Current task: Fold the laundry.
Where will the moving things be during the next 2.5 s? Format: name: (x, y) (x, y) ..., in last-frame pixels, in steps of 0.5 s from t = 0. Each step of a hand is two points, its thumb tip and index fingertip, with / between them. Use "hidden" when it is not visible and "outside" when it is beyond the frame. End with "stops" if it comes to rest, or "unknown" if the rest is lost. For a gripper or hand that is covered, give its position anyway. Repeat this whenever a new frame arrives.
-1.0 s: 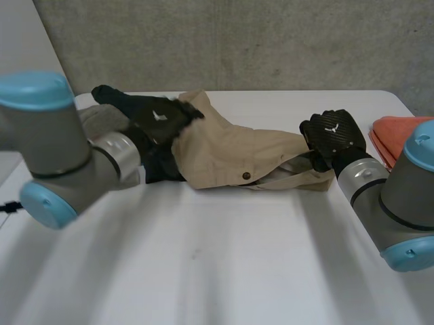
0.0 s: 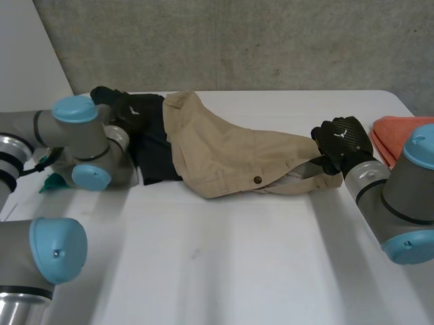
khaki shorts: (237, 154) (234, 158) (237, 160) (238, 160) (241, 158) (254, 150)
black garment: (139, 132) (85, 127) (78, 139) (73, 139) (54, 140) (68, 146)
gray garment: (95, 150) (53, 169) (28, 186) (26, 185) (9, 189) (12, 190)
green garment: (78, 169) (112, 159) (125, 152) (119, 152) (95, 151) (108, 152)
left black-gloved robot hand: (141, 130)/(146, 112) (26, 102)/(28, 87) (45, 80)/(57, 22) (96, 123)/(103, 102) (77, 127)/(83, 103) (129, 147)/(150, 93)
right black-gloved robot hand: (322, 160)/(317, 144) (319, 160)/(313, 144) (318, 158)/(313, 142) (320, 158)/(315, 141) (318, 144)/(313, 128) (315, 93)/(313, 79)

